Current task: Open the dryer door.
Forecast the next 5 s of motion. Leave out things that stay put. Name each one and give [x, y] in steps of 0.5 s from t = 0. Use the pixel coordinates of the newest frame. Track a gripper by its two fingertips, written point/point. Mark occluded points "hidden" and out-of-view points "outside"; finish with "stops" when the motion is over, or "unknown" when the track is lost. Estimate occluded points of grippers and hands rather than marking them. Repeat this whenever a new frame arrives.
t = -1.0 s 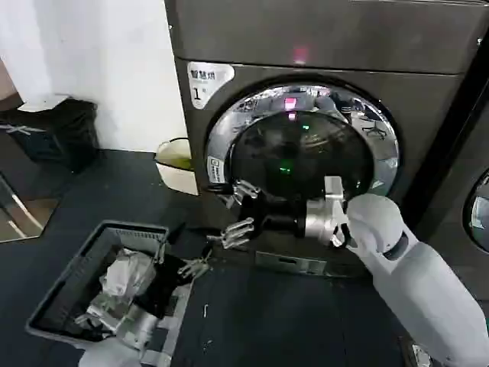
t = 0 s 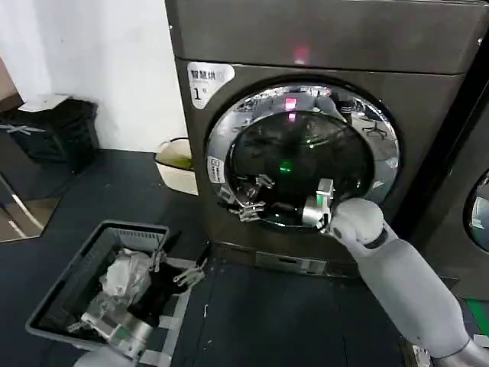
round chrome-rimmed glass dryer door: [303, 155] [303, 155] [303, 155] [302, 156] [299, 165] [299, 180] [304, 193] [310, 206] [330, 224] [415, 249] [452, 249]
left gripper: [180, 231]/[210, 242] [178, 231]/[209, 243] [176, 232]/[208, 243] [174, 233]/[207, 244] [149, 230]/[180, 238] [142, 211]/[165, 220] [181, 208]/[198, 224] [231, 209]/[242, 236] [276, 227]/[284, 257] [331, 245]/[343, 278] [368, 241]/[384, 273]
right gripper: [233, 177]/[217, 203] [231, 174]/[215, 198] [229, 171]/[214, 193] [224, 169]/[206, 192] [222, 188]/[208, 218] [233, 218]/[233, 256] [303, 233]/[299, 270] [388, 244]/[375, 277] outside outside outside

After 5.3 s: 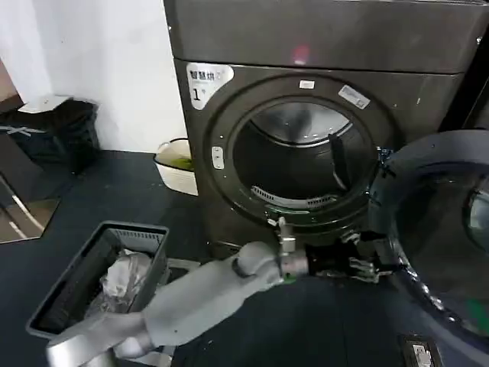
round chrome-rimmed glass dryer door: [465, 245] [465, 240] [465, 231] [467, 217] [465, 234] stops
left gripper: [387, 236]/[406, 267] [406, 225]/[429, 258] [419, 214]/[446, 245] [402, 197]/[430, 221] [355, 188]/[377, 210] [280, 197]/[297, 220] [205, 207]/[216, 230] [141, 253]/[138, 274] [122, 269]/[128, 293] [114, 281]/[119, 300] [107, 291]/[112, 306]

